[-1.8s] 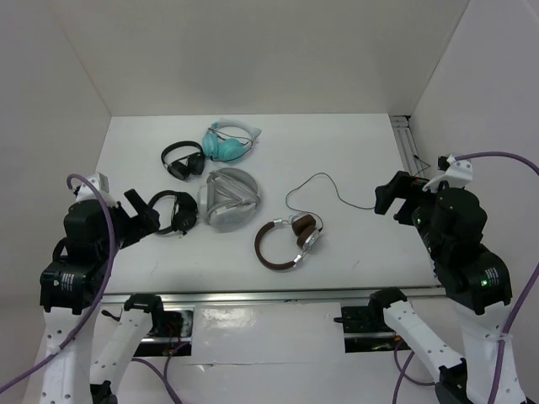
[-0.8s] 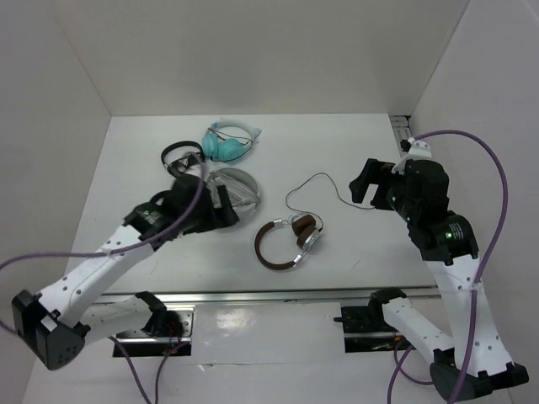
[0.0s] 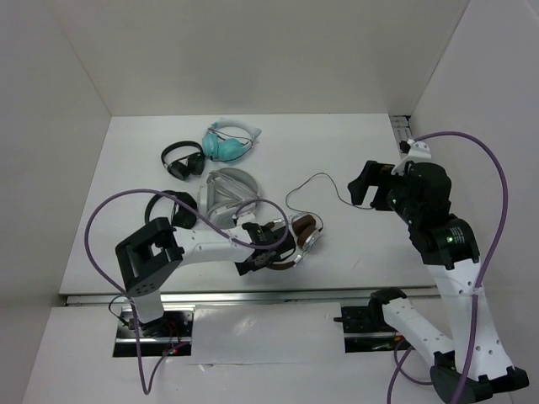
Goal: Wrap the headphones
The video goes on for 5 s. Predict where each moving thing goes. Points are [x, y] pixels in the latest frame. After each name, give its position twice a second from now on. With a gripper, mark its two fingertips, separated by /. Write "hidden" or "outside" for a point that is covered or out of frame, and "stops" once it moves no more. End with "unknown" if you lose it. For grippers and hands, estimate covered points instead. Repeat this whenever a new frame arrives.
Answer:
brown and silver wired headphones: [288, 242] [289, 243] [267, 192] [218, 150] [196, 126] [195, 124] [193, 125] [222, 168] [257, 215] [270, 247] [264, 252]
robot's left gripper: [245, 267]/[267, 257] [257, 259]/[258, 259] [261, 215]/[261, 215] [159, 152]/[160, 152] [147, 123]/[147, 123] [148, 131]/[148, 130] [148, 129]/[149, 129] [178, 170]/[178, 170] [230, 196]/[231, 197] [250, 225]/[250, 225] [243, 222]/[244, 223]
robot's right gripper: [350, 184]/[382, 187] [348, 185]/[379, 186] [347, 202]/[373, 182] [330, 185]/[354, 171] [294, 176]/[314, 159] [277, 182]/[298, 166] [290, 176]/[290, 176] [307, 159]/[307, 159] [281, 187]/[281, 187] [285, 189]/[285, 189] [283, 196]/[283, 196]

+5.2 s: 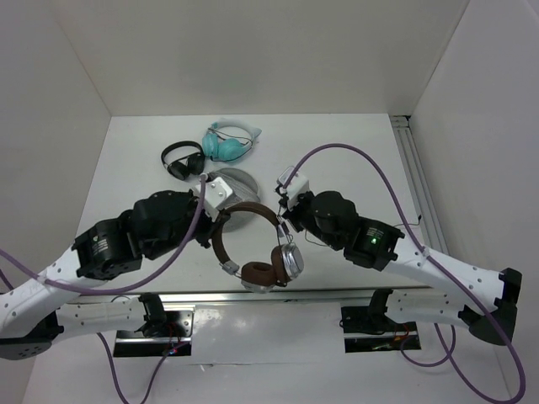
brown and silver wired headphones: [258, 247] [260, 235] [256, 194] [255, 157] [259, 159] [251, 155] [232, 142] [217, 141] [219, 176] [235, 218] [214, 169]
robot's left gripper: [230, 214]/[230, 215] [225, 202]/[225, 203] [206, 171]/[207, 171] [211, 158]/[212, 158] [214, 160]/[214, 160] [205, 161]/[205, 160] [191, 150]/[192, 150] [174, 158]/[174, 158] [178, 188]/[178, 188] [197, 215]/[197, 215] [169, 174]/[169, 173]
robot's right gripper: [281, 200]/[281, 200] [273, 198]/[279, 190] [271, 217]/[276, 211] [274, 232]/[279, 226] [266, 227]/[277, 214] [265, 219]/[265, 219] [249, 253]/[249, 253] [229, 289]/[229, 289] [236, 262]/[236, 262] [257, 232]/[257, 232] [230, 282]/[230, 282]

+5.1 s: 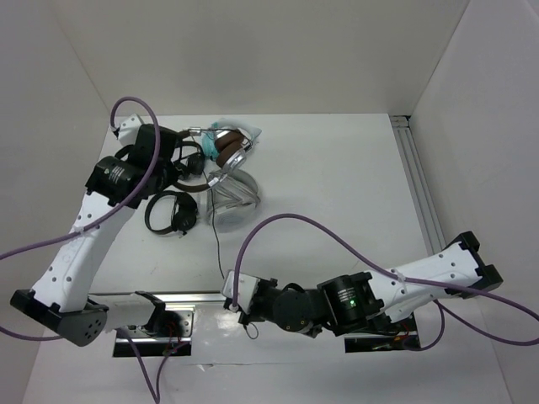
brown and silver wired headphones: [210, 158] [212, 168] [224, 199] [239, 239] [251, 258] [257, 265] [253, 268] [257, 248] [257, 234] [252, 221] [247, 201]
robot's left gripper: [168, 174]/[168, 174] [173, 189]/[173, 189] [190, 203]/[190, 203] [206, 233]/[206, 233] [218, 245]/[218, 245] [225, 247]/[225, 247] [222, 243]/[223, 243] [220, 222]/[221, 222] [219, 218]/[219, 218] [213, 200]/[214, 200] [194, 185]/[195, 185]
robot's right gripper: [228, 287]/[228, 287] [220, 298]/[220, 298] [218, 263]/[218, 263] [246, 230]/[246, 230] [284, 209]/[284, 209] [299, 183]/[299, 183] [293, 181]/[295, 179] [303, 158]/[304, 158] [277, 160]/[277, 160] [255, 186]/[258, 183] [255, 193]/[258, 189]

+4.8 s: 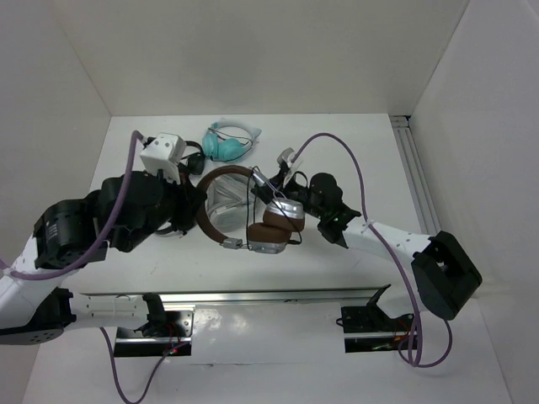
brown and silver wired headphones: [250, 210] [242, 187] [253, 187] [248, 188] [252, 193] [256, 196] [254, 194] [252, 193] [249, 192] [245, 190] [227, 159]
robot's left gripper: [204, 193]/[205, 193] [196, 179]/[196, 179] [207, 178]/[208, 178] [200, 179]/[200, 179] [206, 183]/[207, 183] [210, 186]/[211, 186] [209, 185]/[209, 185] [207, 183]/[207, 183] [202, 182]/[203, 182] [198, 181]/[199, 181] [184, 167]/[185, 167]
robot's right gripper: [252, 189]/[255, 186] [252, 196]/[255, 193] [249, 202]/[253, 198] [258, 196]/[264, 190] [264, 210]/[269, 200] [241, 206]/[246, 198] [232, 222]/[233, 220] [229, 226]/[232, 221] [229, 230]/[232, 224] [235, 235]/[235, 235] [226, 272]/[226, 272]

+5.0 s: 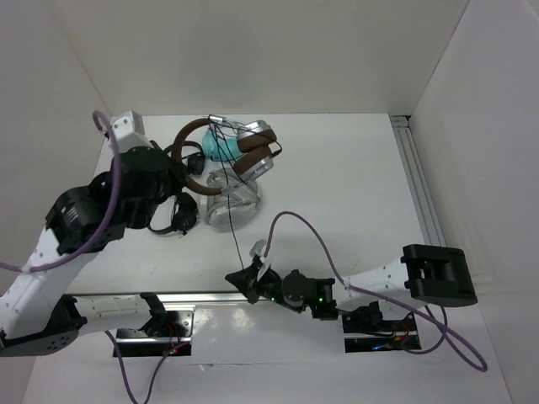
brown and silver wired headphones: [226, 157] [229, 173] [239, 225] [247, 267] [253, 269] [243, 263] [237, 254] [245, 244] [251, 233] [271, 213] [295, 204]
robot's left gripper: [184, 165]/[184, 165] [188, 176]/[188, 176] [202, 215]/[203, 215] [221, 242]/[221, 242] [221, 248]/[221, 248] [210, 240]/[210, 240] [204, 225]/[204, 225] [209, 219]/[209, 220] [213, 217]/[214, 217] [236, 203]/[237, 203] [266, 195]/[266, 195]
robot's right gripper: [226, 275]/[226, 275] [234, 281]/[234, 281] [245, 256]/[245, 256] [271, 231]/[271, 231] [280, 211]/[281, 210] [265, 223]/[269, 215] [265, 230]/[283, 206] [285, 222]/[312, 198] [324, 194]/[361, 186] [334, 195]/[370, 194] [337, 205]/[372, 204]

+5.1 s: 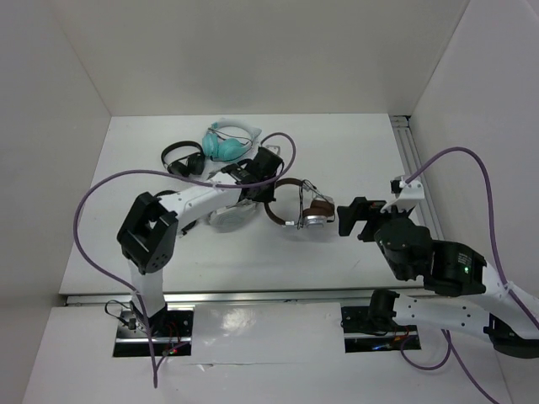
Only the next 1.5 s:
robot's left gripper: [267, 198]/[268, 198] [270, 206]/[273, 207] [269, 198]/[290, 201] [214, 197]/[245, 200]
robot's right gripper: [338, 206]/[372, 206] [332, 216]/[366, 213] [327, 220]/[360, 215] [322, 205]/[357, 197]

